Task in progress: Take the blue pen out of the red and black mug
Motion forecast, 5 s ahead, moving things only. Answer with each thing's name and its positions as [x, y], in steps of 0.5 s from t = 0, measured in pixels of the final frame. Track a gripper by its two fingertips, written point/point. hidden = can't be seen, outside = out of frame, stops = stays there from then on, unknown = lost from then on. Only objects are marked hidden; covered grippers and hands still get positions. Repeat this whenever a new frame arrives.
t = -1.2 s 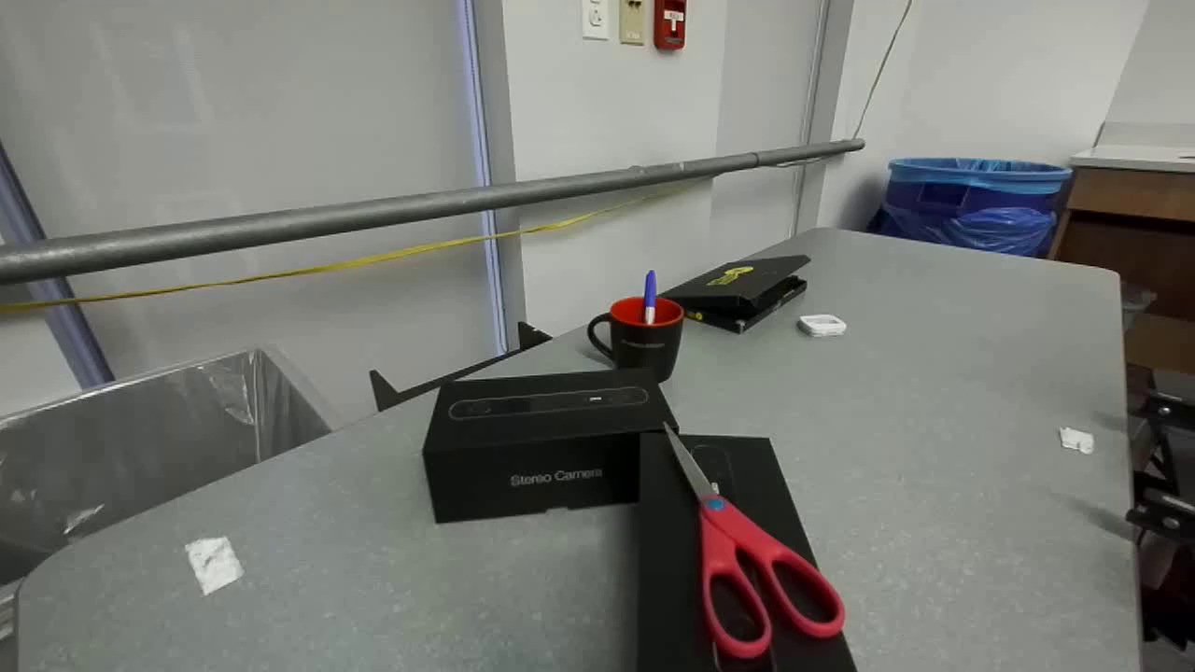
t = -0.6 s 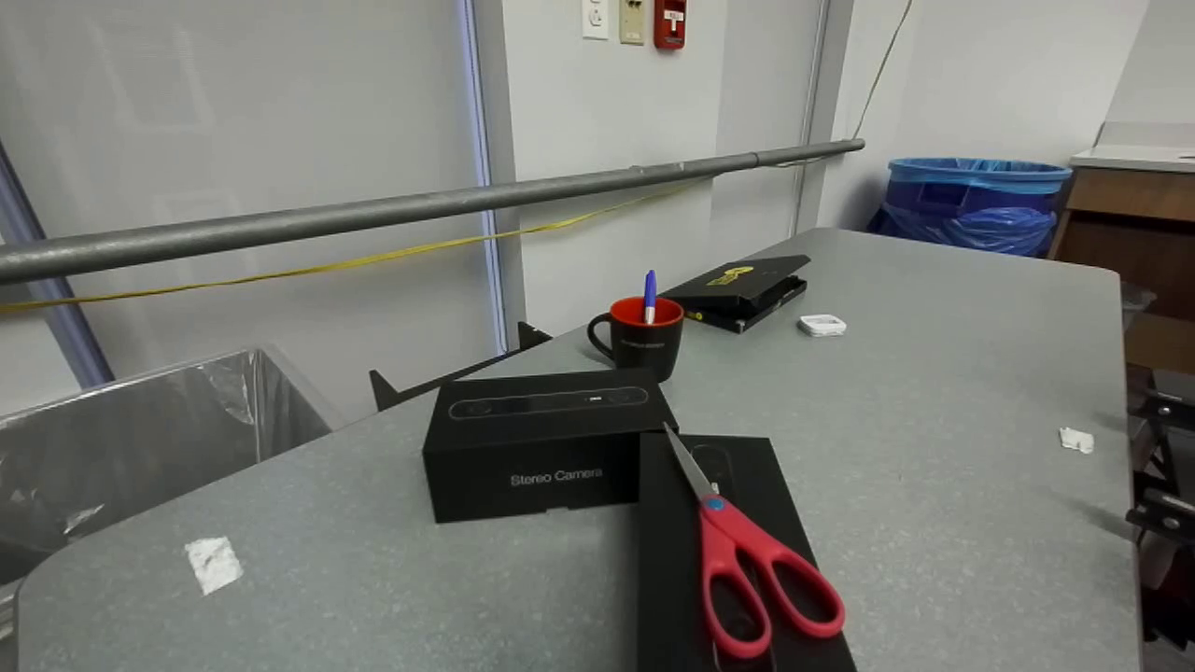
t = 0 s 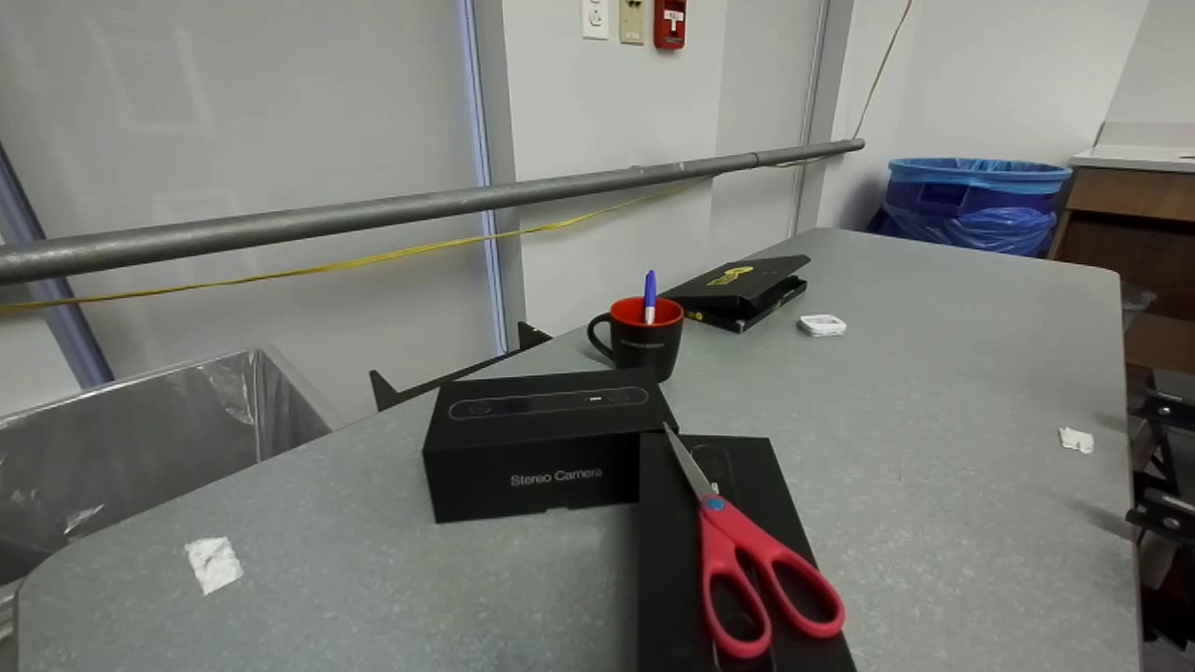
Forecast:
blue-capped marker pen: [650, 317] [650, 317] [650, 317] [650, 317] [650, 317] [650, 317] [650, 317] [650, 317] [650, 315] [650, 313] [656, 262]
robot gripper: outside [790, 95]/[822, 67] [758, 132]/[795, 104] [715, 183]/[759, 155] [662, 232]/[715, 206] [632, 249]/[689, 227] [625, 263]/[685, 242] [622, 285]/[684, 267] [628, 281]/[669, 269] [635, 278]/[653, 272] [643, 225]/[654, 221]

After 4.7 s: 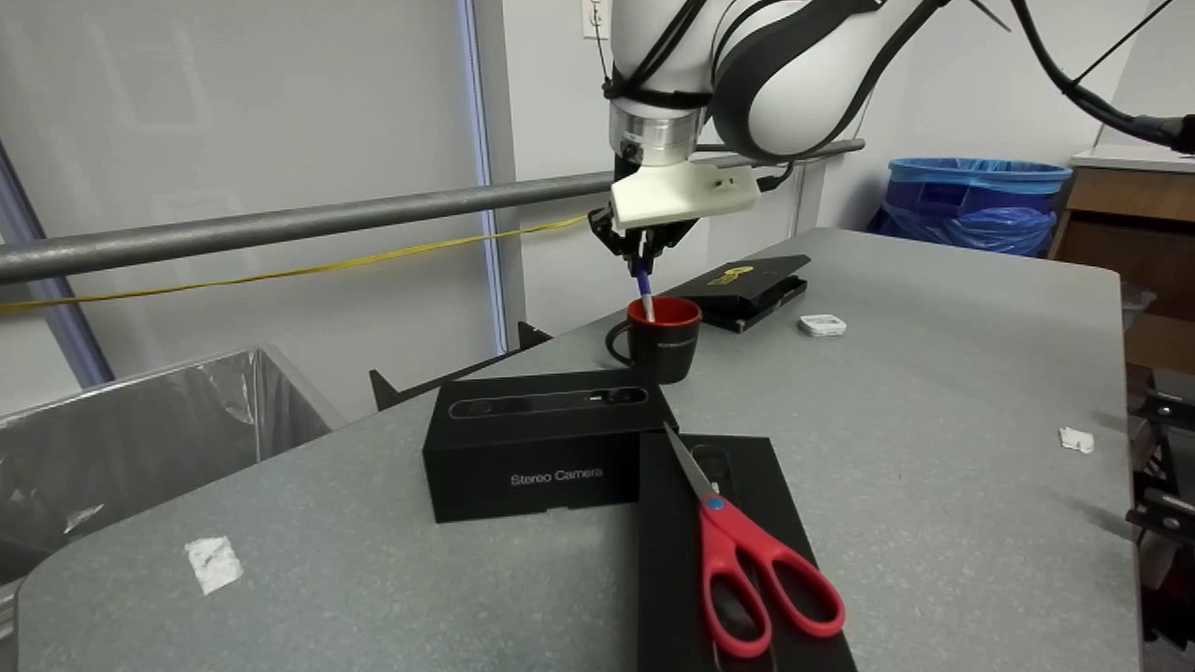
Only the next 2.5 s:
blue-capped marker pen: [650, 312] [660, 237] [756, 281] [812, 347] [819, 365] [818, 366]
robot gripper: [637, 276]/[648, 273] [646, 199]/[658, 195] [726, 246]/[737, 241] [773, 313]/[785, 306] [758, 330]/[785, 315] [736, 330]/[777, 308]

